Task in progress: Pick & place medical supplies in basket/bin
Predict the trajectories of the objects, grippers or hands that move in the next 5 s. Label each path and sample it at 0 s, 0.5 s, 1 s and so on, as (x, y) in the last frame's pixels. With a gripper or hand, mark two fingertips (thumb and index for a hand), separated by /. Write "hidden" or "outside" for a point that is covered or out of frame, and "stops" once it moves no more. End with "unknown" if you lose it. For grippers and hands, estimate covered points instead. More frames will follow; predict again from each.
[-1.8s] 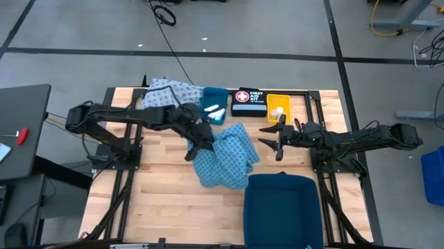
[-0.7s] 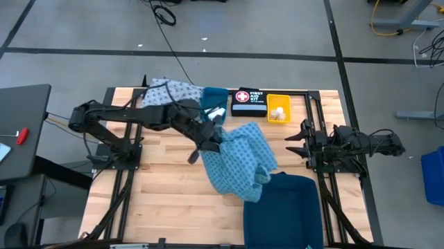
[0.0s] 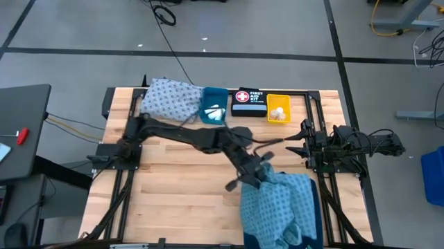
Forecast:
blue patterned gown: (277, 210) (277, 206) (280, 205) (280, 201) stops
robot's left gripper: (267, 190)/(266, 191) (278, 191)/(278, 191) (283, 187)/(281, 190) (287, 184)/(281, 194) (282, 194)/(281, 196) (268, 198)/(268, 199) (277, 199)/(277, 199) (270, 171)/(270, 171) (223, 138)/(223, 138) (194, 128)/(194, 128) (178, 119)/(179, 121)
robot's right gripper: (285, 147)/(284, 140) (285, 147)/(284, 140) (285, 146)/(284, 138) (285, 146)/(284, 138) (285, 146)/(284, 139) (285, 144)/(284, 136) (284, 144)/(284, 136) (285, 145)/(284, 138) (285, 145)/(284, 138) (282, 143)/(282, 135) (261, 142)/(263, 134)

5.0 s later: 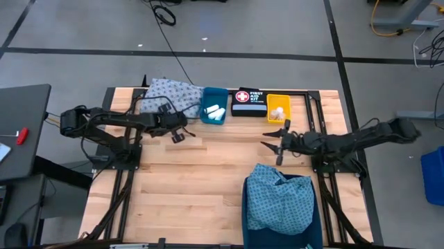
grey patterned gown: (171, 100) (171, 99) (171, 99) (171, 98) (172, 98) (178, 100) (186, 99) (194, 98) (207, 104) (237, 138) (270, 181)
robot's left gripper: (178, 119)/(179, 121) (177, 113)/(180, 124) (177, 109)/(178, 119) (175, 106)/(177, 115) (172, 105)/(173, 106) (179, 104)/(180, 106) (180, 103)/(181, 104) (185, 103)/(186, 105) (196, 109)/(197, 110) (216, 137)/(217, 139) (246, 177)/(246, 178)
robot's right gripper: (261, 142)/(263, 134) (257, 143)/(259, 136) (257, 144)/(259, 137) (257, 144)/(259, 137) (257, 145)/(259, 138) (257, 149)/(258, 142) (257, 148)/(258, 141) (262, 154)/(262, 146) (278, 154)/(277, 146) (281, 154)/(280, 147) (285, 154)/(284, 146)

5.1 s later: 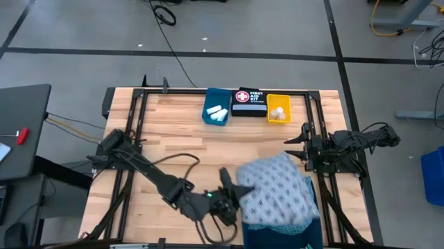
blue patterned gown: (280, 201) (281, 193) (282, 186) (279, 182) (274, 181) (272, 178) stops
grey patterned gown: (276, 190) (277, 192) (278, 194) (276, 194) (272, 193) (268, 190) stops
large dark teal basket: (282, 214) (280, 207) (279, 199) (275, 196) (271, 195) (266, 192) stops
robot's left gripper: (253, 185)/(253, 187) (271, 204)/(271, 206) (266, 198)/(265, 200) (266, 191)/(264, 201) (263, 190)/(260, 200) (254, 184)/(250, 194) (243, 179)/(237, 190) (237, 167)/(235, 182) (223, 166)/(220, 186) (193, 148)/(194, 164) (184, 140)/(186, 154)

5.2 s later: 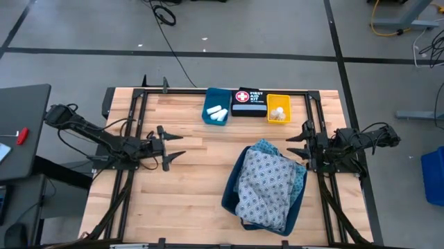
robot's left gripper: (184, 138)/(186, 151) (183, 136)/(186, 149) (183, 137)/(186, 150) (188, 134)/(189, 147) (185, 120)/(187, 132) (185, 117)/(186, 129) (185, 117)/(187, 128) (186, 119)/(187, 130) (181, 121)/(180, 133) (174, 112)/(176, 123) (177, 117)/(179, 126)
robot's right gripper: (286, 147)/(286, 140) (286, 130)/(289, 124) (288, 126)/(291, 120) (289, 141)/(289, 134) (283, 148)/(283, 140) (280, 151)/(279, 144) (279, 145)/(278, 138) (278, 139)/(279, 132) stops

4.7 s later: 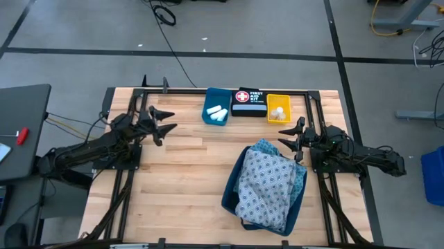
human hand: outside outside outside outside outside outside (0, 248)/(3, 243) (0, 247)/(7, 231) stops
robot's left gripper: (175, 114)/(177, 124) (179, 123)/(179, 132) (176, 124)/(176, 136) (174, 127)/(175, 138) stops

